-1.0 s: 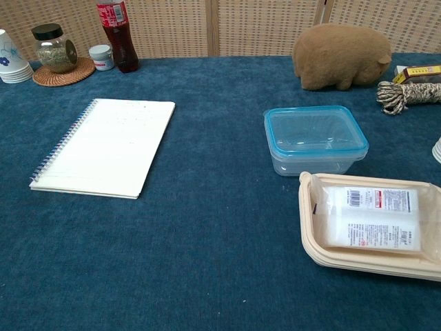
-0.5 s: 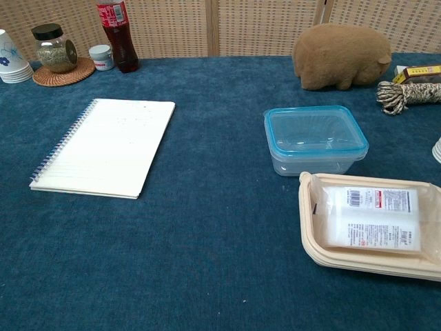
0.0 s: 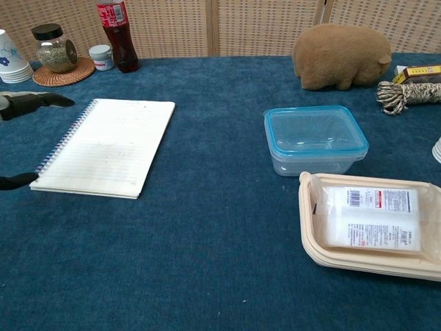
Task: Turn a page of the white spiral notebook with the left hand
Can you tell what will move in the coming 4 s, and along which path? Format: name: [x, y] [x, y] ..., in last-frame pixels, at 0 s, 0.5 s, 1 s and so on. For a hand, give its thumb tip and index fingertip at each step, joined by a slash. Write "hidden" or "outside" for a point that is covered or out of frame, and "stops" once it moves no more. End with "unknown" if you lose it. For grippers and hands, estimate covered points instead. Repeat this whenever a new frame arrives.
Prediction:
white spiral notebook: [108, 148] [108, 148] [108, 148] [109, 145] [108, 135] [95, 124] [69, 121] [68, 127] [68, 127]
left robot hand: [38, 176]/[74, 103] [97, 194]/[131, 130] [114, 199]/[143, 139] [124, 188]/[146, 126] [119, 158]/[125, 94] [99, 126]/[85, 61] outside outside outside

